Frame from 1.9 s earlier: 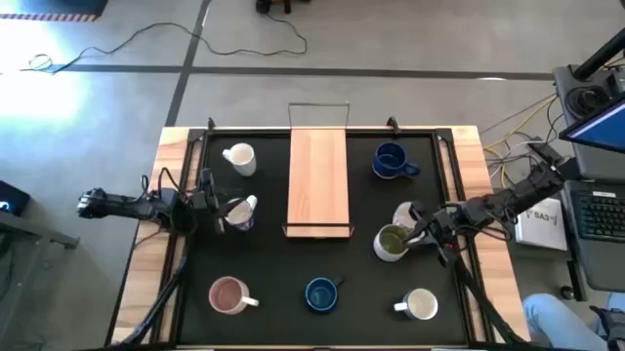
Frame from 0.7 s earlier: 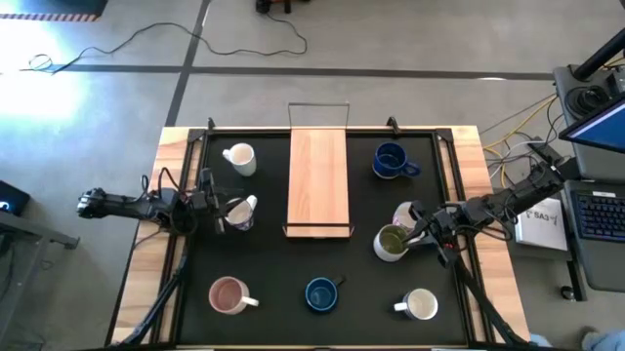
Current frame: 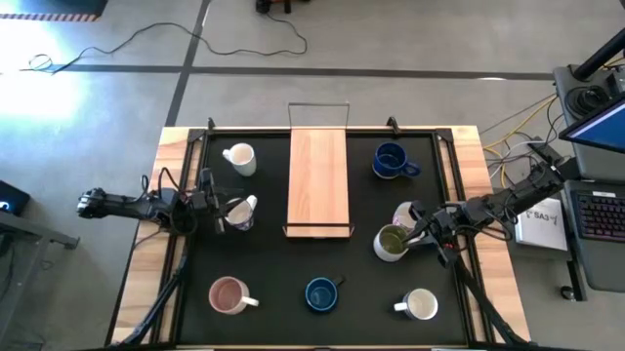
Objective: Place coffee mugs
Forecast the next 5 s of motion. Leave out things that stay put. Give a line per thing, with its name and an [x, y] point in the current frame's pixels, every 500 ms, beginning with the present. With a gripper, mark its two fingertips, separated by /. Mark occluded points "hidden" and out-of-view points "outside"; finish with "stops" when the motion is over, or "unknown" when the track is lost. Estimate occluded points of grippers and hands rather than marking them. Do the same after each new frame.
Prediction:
right gripper: [402, 241]/[405, 246] [402, 241]/[405, 246] [402, 241]/[405, 246] [402, 241]/[405, 246] [402, 241]/[405, 245] [402, 240]/[405, 245] [402, 240]/[405, 245] [402, 227]/[404, 232] [401, 208]/[403, 212] [402, 186]/[402, 190] [402, 174]/[400, 178]

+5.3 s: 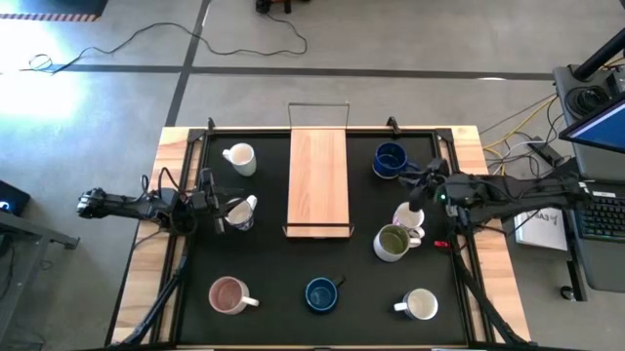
dark blue mug: [394, 161] [394, 161] [394, 161] [394, 161] [394, 161] [391, 161] [380, 159] [367, 158] [352, 158] [341, 158] [336, 158]
right gripper: [399, 173]/[397, 178] [393, 168]/[390, 176] [393, 158]/[389, 175] [392, 157]/[388, 173] [392, 159]/[388, 172] [389, 161]/[387, 170] [379, 160]/[376, 169] [366, 159]/[363, 169] [352, 159]/[349, 168] [342, 158]/[339, 168] [338, 157]/[335, 168]

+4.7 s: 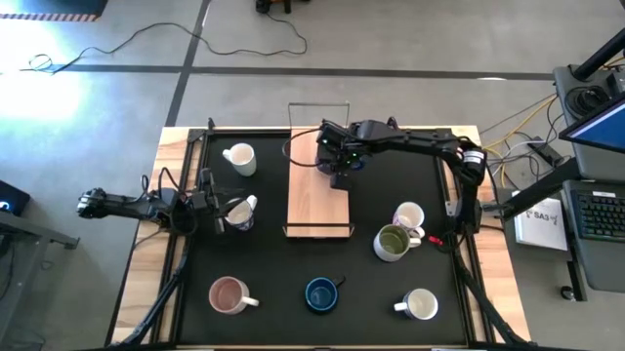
dark blue mug: [337, 158] [335, 158] [333, 158] [333, 158] [333, 158] [337, 154] [340, 151] [340, 150] [334, 145] [337, 139] [337, 137]
right gripper: [338, 158]/[335, 168] [338, 156]/[336, 169] [338, 154]/[337, 169] [330, 154]/[336, 169] [326, 154]/[333, 167] [328, 151]/[333, 160] [329, 147]/[334, 156] [329, 147]/[335, 156] [324, 143]/[330, 153] [327, 135]/[333, 145] [327, 134]/[332, 143]

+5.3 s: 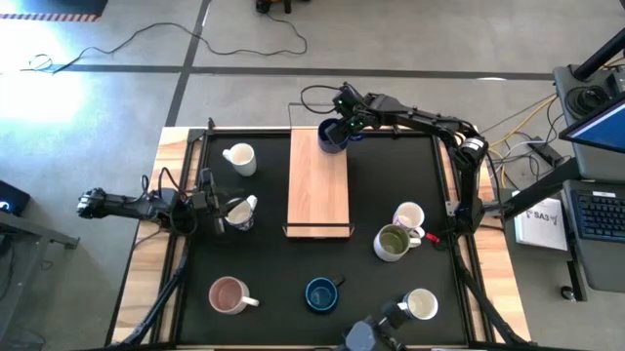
small white patterned mug: [408, 218] [408, 218] [408, 218] [408, 218] [408, 218] [408, 218] [407, 217] [399, 208] [374, 192] [353, 178] [344, 171]
right gripper: [326, 134]/[332, 143] [327, 130]/[335, 144] [338, 131]/[340, 148] [360, 153]/[358, 172] [388, 182]/[388, 199] [397, 197]/[400, 212] [401, 207]/[405, 217] [395, 202]/[398, 211] [374, 188]/[375, 197] [354, 176]/[354, 184] [345, 168]/[344, 177]

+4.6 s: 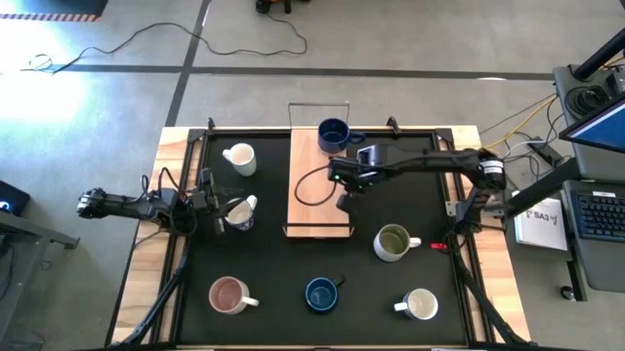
small white patterned mug: [350, 175] [342, 170] [336, 164] stops
left gripper: [245, 193]/[245, 198] [245, 193]/[245, 198] [245, 193]/[245, 198] [245, 193]/[245, 198] [245, 193]/[245, 198] [245, 193]/[245, 198] [245, 193]/[245, 198] [245, 192]/[245, 197] [242, 183]/[244, 188] [244, 177]/[246, 184] [243, 173]/[247, 183]
right gripper: [351, 173]/[351, 181] [343, 167]/[342, 175] [337, 160]/[336, 169] [337, 158]/[335, 167] [337, 156]/[335, 166] [340, 153]/[336, 168] [346, 150]/[342, 168] [359, 150]/[357, 169] stops

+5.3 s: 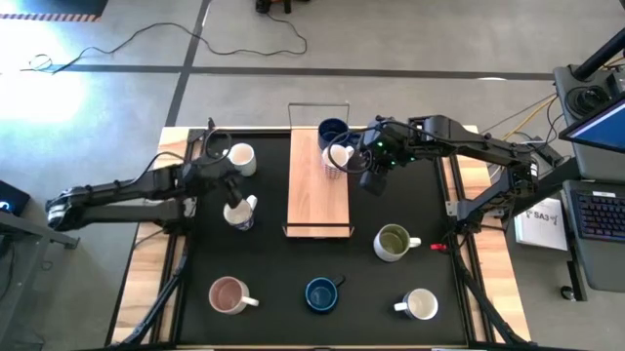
plain white mug: [241, 159] [241, 159] hidden hidden [265, 147] [279, 139] [292, 137] [297, 137] [300, 137] stops
left gripper: [238, 169]/[244, 180] [237, 160]/[241, 173] [239, 158]/[242, 171] [244, 157]/[246, 167] [258, 150]/[261, 159] [278, 139]/[281, 148] [290, 137]/[294, 145] [294, 137]/[298, 145] [297, 137]/[301, 146] stops

